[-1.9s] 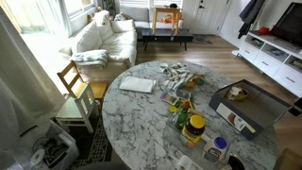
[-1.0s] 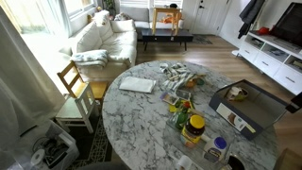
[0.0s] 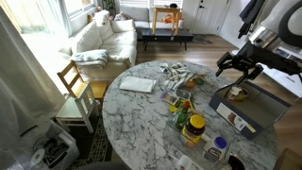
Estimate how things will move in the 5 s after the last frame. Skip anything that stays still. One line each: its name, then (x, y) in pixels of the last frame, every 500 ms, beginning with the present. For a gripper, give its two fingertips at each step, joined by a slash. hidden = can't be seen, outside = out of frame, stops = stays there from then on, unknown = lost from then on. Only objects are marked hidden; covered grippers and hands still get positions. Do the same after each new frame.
gripper: (236, 83)/(218, 76) (224, 88)/(208, 81) (223, 88)/(207, 81) (215, 91)/(200, 84) (210, 91)/(195, 87) (207, 89)/(193, 86) (204, 87)/(191, 85) (199, 88)/(188, 89) (194, 91)/(185, 93) (191, 93)/(184, 94) (189, 94)/(186, 94)

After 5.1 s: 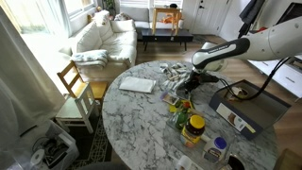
clear plastic snack packet: (182, 94) (182, 93) (183, 92) (185, 91) stops
gripper: (189, 94)/(187, 94) (189, 93)/(188, 92) (191, 89)/(191, 89) (192, 86)/(192, 86) (191, 83)/(191, 83) (192, 82)/(192, 81) (191, 83)/(191, 83) (193, 85)/(191, 84) (197, 84)/(191, 78) (197, 80)/(188, 70) (197, 80)/(187, 70)

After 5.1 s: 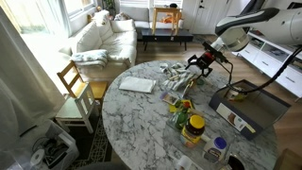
clear plastic snack packet: (186, 90) (186, 90) (185, 90) (184, 91) (182, 94) (180, 96) (179, 99) (178, 99) (178, 97) (180, 93) (183, 90)
gripper: (197, 80)/(186, 71) (191, 87)/(179, 79) (187, 94)/(175, 87) (182, 98)/(171, 91) (182, 98)/(171, 91) (184, 101)/(172, 95) (183, 104)/(171, 99) (179, 103)/(174, 101) (179, 102)/(174, 100) (179, 99)/(174, 97) (183, 97)/(178, 95)

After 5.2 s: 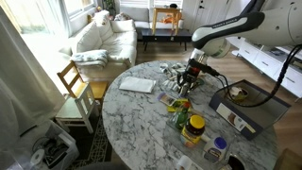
clear plastic snack packet: (184, 89) (184, 92) (180, 94) (179, 94) (179, 91) stops
gripper: (185, 96)/(179, 94) (188, 100)/(176, 95) (181, 102)/(172, 98) (179, 101)/(171, 97) (183, 96)/(172, 91) (191, 87)/(180, 81) (194, 87)/(183, 82) (189, 88)/(179, 84) (188, 86)/(177, 83) (185, 84)/(177, 81) (182, 85)/(180, 85)

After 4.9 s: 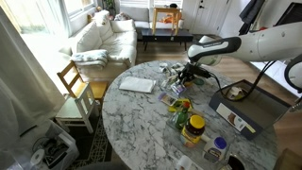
gripper: (182, 85)/(180, 84) (182, 84)/(181, 84) (185, 84)/(184, 84) (182, 87)/(182, 87) (178, 86)/(178, 86) (174, 82)/(174, 83) (175, 83)/(175, 83) (175, 85)/(175, 85) (178, 86)/(178, 86) (181, 88)/(182, 88) (181, 88)/(182, 88)

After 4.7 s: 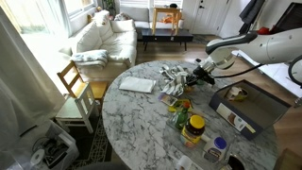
gripper: (182, 89)/(182, 89) (179, 86)/(179, 86) (177, 84)/(178, 85) (179, 83)/(181, 86) (181, 81)/(184, 86) (182, 75)/(185, 79) (183, 64)/(183, 67) (183, 63)/(182, 66) (182, 60)/(181, 61) (186, 62)/(187, 58) (191, 72)/(191, 64)

